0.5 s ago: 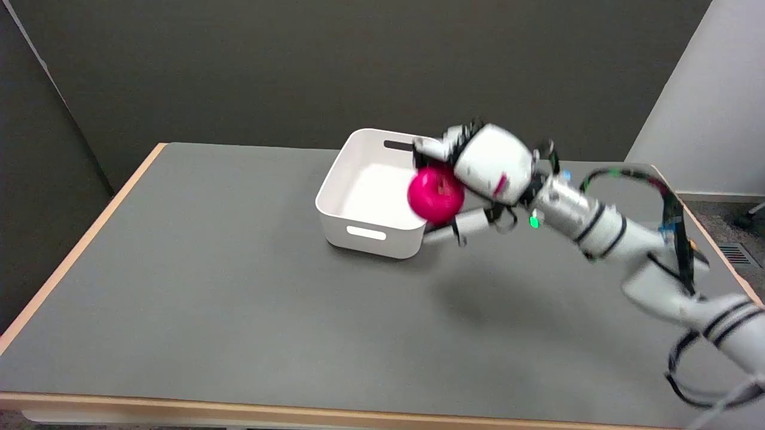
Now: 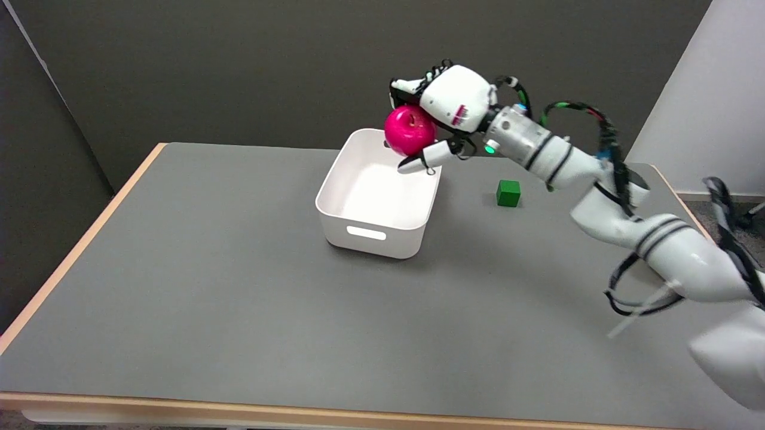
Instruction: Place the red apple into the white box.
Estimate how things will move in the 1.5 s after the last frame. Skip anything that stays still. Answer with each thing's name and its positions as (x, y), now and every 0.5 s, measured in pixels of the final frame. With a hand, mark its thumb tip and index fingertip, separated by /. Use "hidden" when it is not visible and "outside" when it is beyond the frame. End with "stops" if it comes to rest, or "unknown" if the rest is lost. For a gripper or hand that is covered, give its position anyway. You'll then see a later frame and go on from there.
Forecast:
red apple: (410, 130) (388, 154) (379, 171) (381, 165)
white five-fingered robot hand: (399, 168)/(394, 109) (379, 172)/(368, 114) (369, 168)/(354, 105) (371, 166)/(362, 105)

